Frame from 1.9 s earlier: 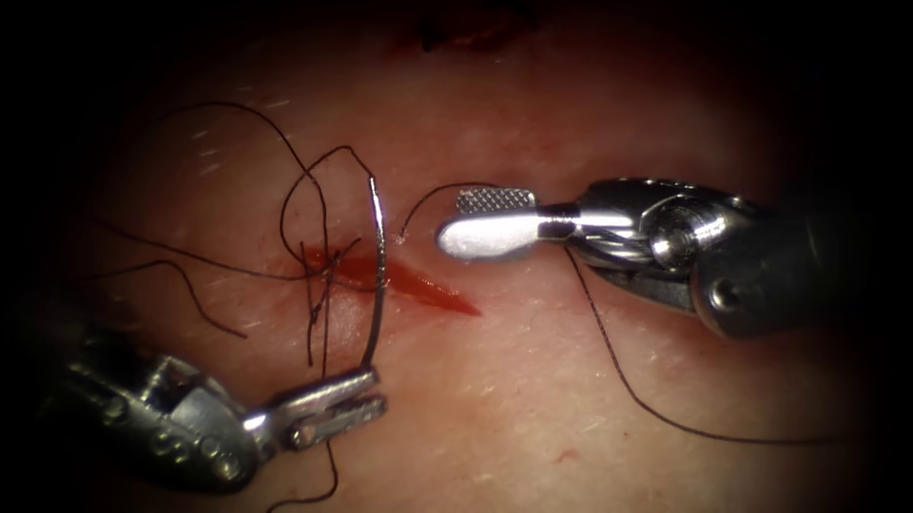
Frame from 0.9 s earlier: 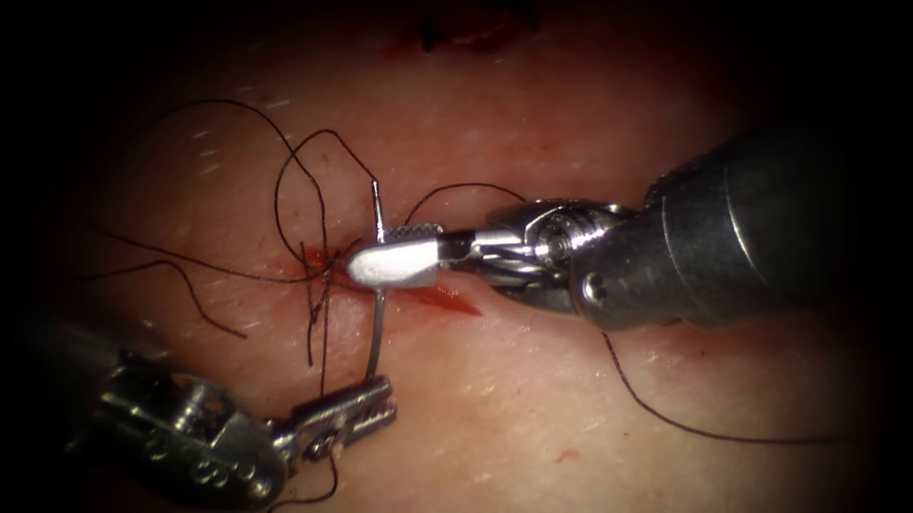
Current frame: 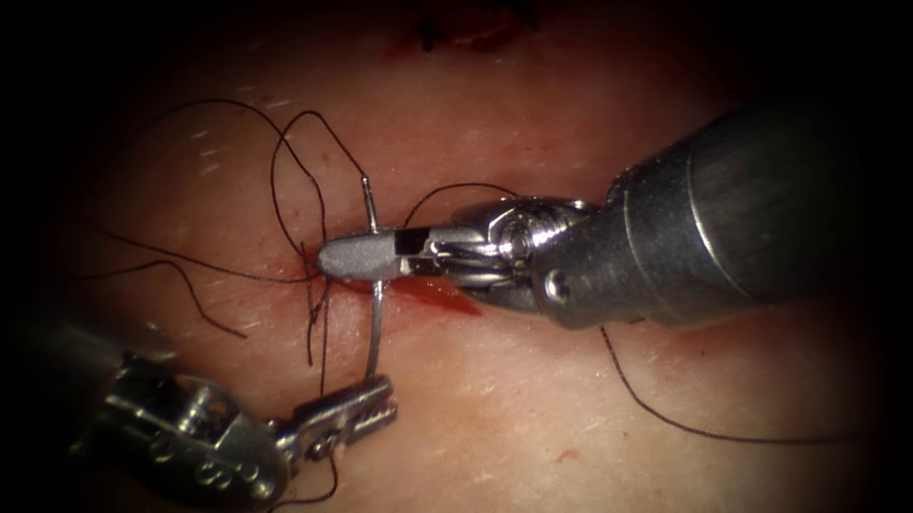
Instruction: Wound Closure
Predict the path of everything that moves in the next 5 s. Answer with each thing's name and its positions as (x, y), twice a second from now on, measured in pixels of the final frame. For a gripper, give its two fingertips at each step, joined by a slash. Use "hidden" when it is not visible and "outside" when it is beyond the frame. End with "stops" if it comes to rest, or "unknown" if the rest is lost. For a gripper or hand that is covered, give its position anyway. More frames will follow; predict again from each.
curved suture needle: (375, 304) (391, 323) (438, 307) (453, 301) (455, 302) (454, 306) (456, 302) (457, 245) (445, 166) (412, 175) (385, 196)
black suture thread: (377, 262) (378, 261) (386, 257) (390, 254) (391, 254) (393, 254) (390, 253) (383, 251) (376, 247) (370, 250) (365, 254)
left gripper: (388, 383)/(394, 412) (361, 329)/(395, 463) (344, 418)/(343, 483) (375, 340)/(372, 363) (390, 290)/(387, 300) (391, 294)/(385, 301) (385, 303)/(375, 312) (374, 312)/(364, 321) (358, 317)/(348, 324) stops
right gripper: (318, 258)/(327, 251) (332, 256)/(340, 248) (382, 238)/(389, 228) (393, 226)/(401, 216) (395, 226)/(402, 216) (393, 232)/(402, 219) (395, 228)/(403, 214) (403, 167)/(413, 150) (391, 82)/(412, 58) (351, 105)/(369, 79) (320, 131)/(336, 103)

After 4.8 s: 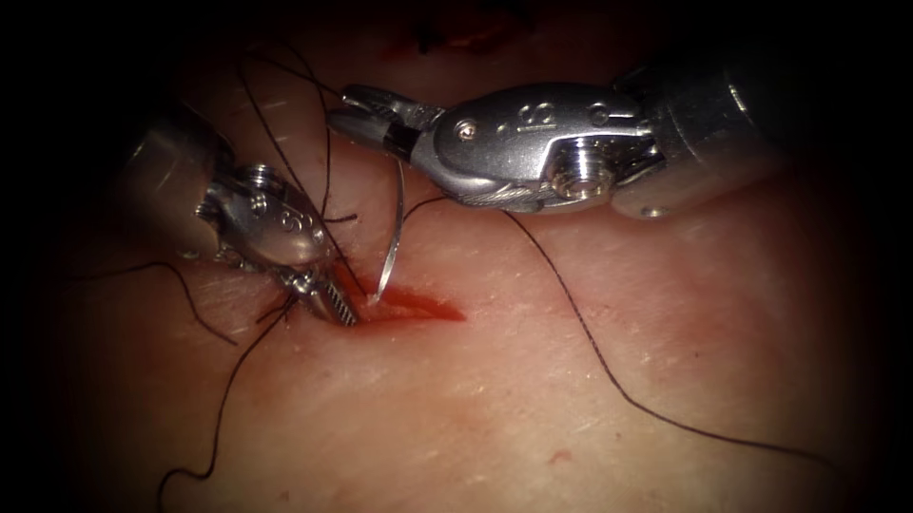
curved suture needle: (392, 185) (374, 211) (359, 232) (355, 232) (352, 231) (354, 231) (368, 242) (377, 250) (372, 255) stops
left gripper: (357, 318)/(347, 325) (351, 316)/(342, 323) (335, 315)/(326, 325) (278, 315)/(266, 337) (258, 327)/(245, 357) (288, 359)/(277, 389) (321, 396)/(314, 416) (325, 402)/(318, 417) (324, 406)/(317, 419) (320, 408)/(313, 422) (317, 411)/(310, 425)
right gripper: (328, 120)/(344, 91) (307, 149)/(323, 121) (290, 173)/(307, 146) (287, 174)/(306, 147) (289, 173)/(310, 147) (296, 174)/(317, 149) (314, 178)/(335, 155) (333, 178)/(354, 157) (329, 178)/(344, 160) (322, 183)/(333, 166) (325, 185)/(337, 170)

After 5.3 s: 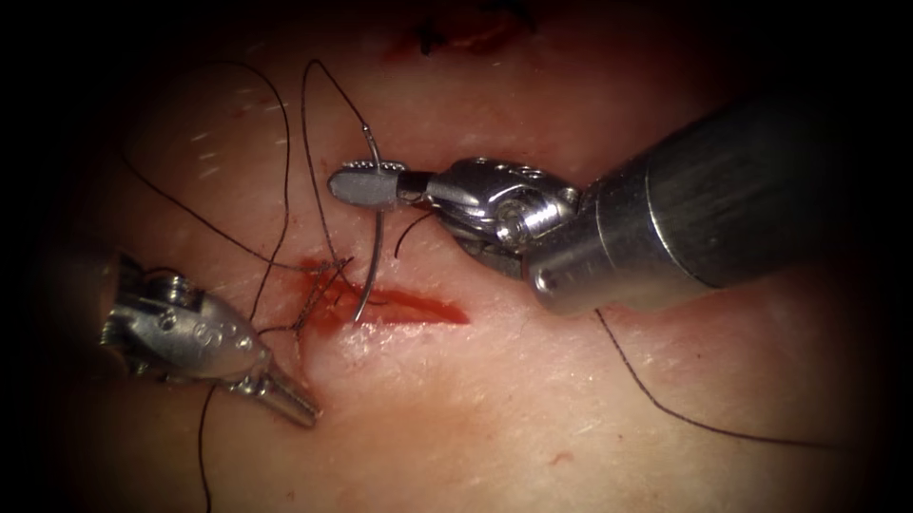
curved suture needle: (371, 261) (355, 265) (329, 292) (312, 322) (302, 345) (330, 328) (336, 319) (343, 309) (349, 302) (348, 304) (334, 338)
black suture thread: (374, 259) (369, 262) (371, 274) (368, 282) (364, 284) (362, 278) (358, 278) (353, 278) (349, 278) stops
left gripper: (317, 413)/(310, 426) (310, 416)/(302, 430) (306, 418)/(299, 432) (304, 415)/(297, 430) (301, 412)/(292, 427) (285, 390)/(280, 413) (290, 372)/(289, 408) (295, 354)/(299, 403) (304, 339)/(311, 399) (315, 344)/(322, 398) (291, 363)/(291, 389)
right gripper: (328, 184)/(340, 170) (314, 190)/(324, 178) (287, 221)/(295, 212) (264, 259)/(276, 245) (244, 286)/(264, 262) (295, 275)/(318, 245) (340, 263)/(358, 232) (384, 252)/(399, 220) (419, 244)/(431, 211) (421, 249)/(434, 216) (439, 246)/(451, 214)

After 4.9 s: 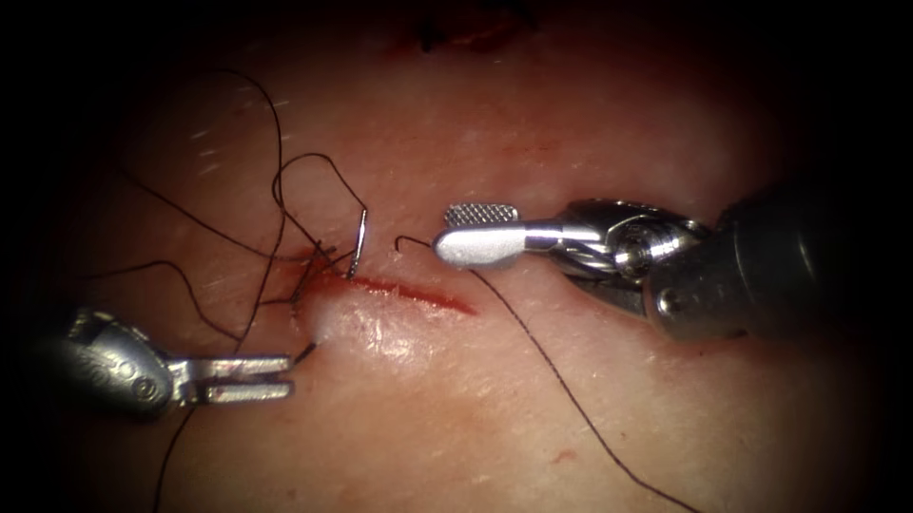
curved suture needle: (335, 313) (327, 435) (293, 206) (278, 119) (269, 89) (267, 83) (275, 111) (283, 140) (275, 168) (242, 197) (216, 189)
black suture thread: (347, 282) (345, 293) (333, 276) (328, 269) (326, 268) (326, 271) (329, 281) (331, 292) (320, 296) (288, 292) (277, 283)
left gripper: (291, 363)/(291, 389) outside (184, 171)/(181, 217) (187, 148)/(189, 190) (192, 120)/(198, 156) (197, 117)/(206, 150) (203, 152)/(212, 186) (210, 187)/(218, 222) (201, 223)/(208, 258) (167, 261)/(174, 292) (144, 248)/(151, 278)
right gripper: (435, 247)/(447, 215) (457, 242)/(468, 209) (462, 248)/(471, 211) (415, 285)/(431, 232) (355, 328)/(381, 256) (326, 373)/(354, 298) (343, 419)/(362, 367) (361, 465)/(369, 436) (377, 498)/(381, 470) (392, 511)/(399, 452) (349, 412)/(383, 307)

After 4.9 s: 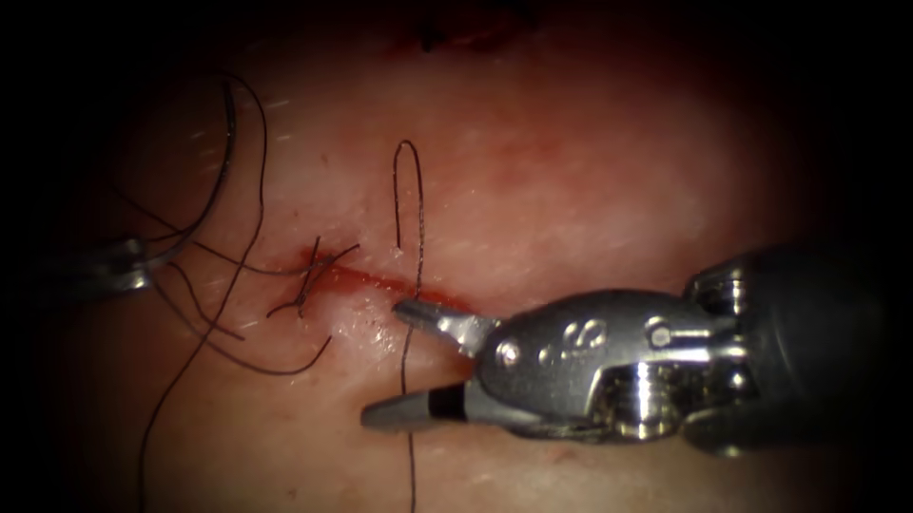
curved suture needle: (214, 188) (222, 192) (221, 197) (240, 211) (251, 226) (245, 229) (237, 232) (233, 229) (229, 228) (224, 228) (220, 230)
black suture thread: (278, 284) (271, 282) (268, 285) (296, 313) (317, 330) (333, 339) (331, 339) (330, 339) (344, 341) (356, 334) (365, 323)
left gripper: (141, 247)/(148, 276) (154, 252)/(161, 282) (154, 254)/(161, 285) (166, 277)/(172, 311) (173, 296)/(180, 332) (166, 295)/(173, 331) (160, 296)/(167, 332) (154, 298)/(161, 332) (148, 299)/(154, 333) (141, 298)/(147, 333) (135, 300)/(142, 334)
right gripper: (361, 416)/(395, 306) (302, 398)/(334, 308) (308, 362)/(314, 346) outside outside (555, 496)/(585, 369) (346, 416)/(364, 310) (320, 405)/(331, 308) (328, 386)/(333, 354) outside outside

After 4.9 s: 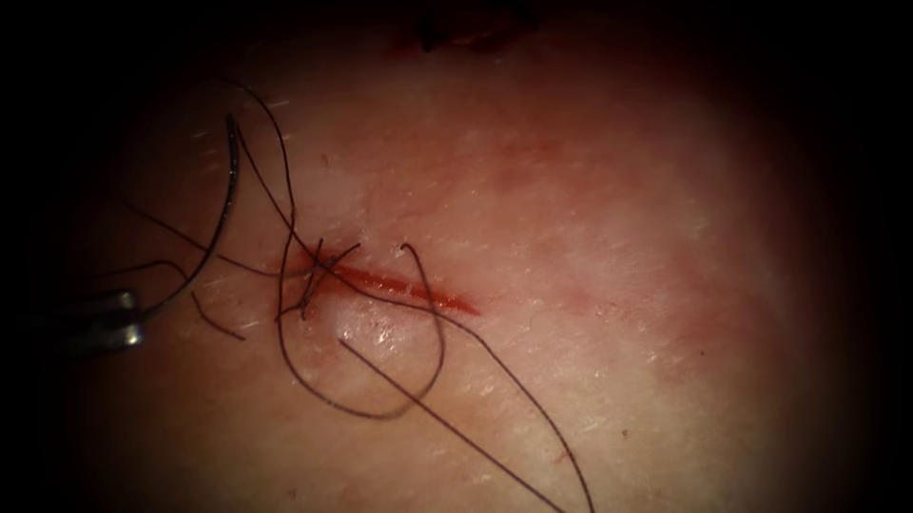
black suture thread: (362, 322) (377, 328) (388, 333) (388, 333) (387, 333) (386, 333) (384, 334) (381, 335) (379, 335) (386, 337) (395, 339)
right gripper: outside outside outside outside outside outside (339, 422)/(359, 325) (322, 406)/(340, 311) (299, 394)/(313, 305) (351, 396)/(358, 356) (426, 413)/(430, 396)

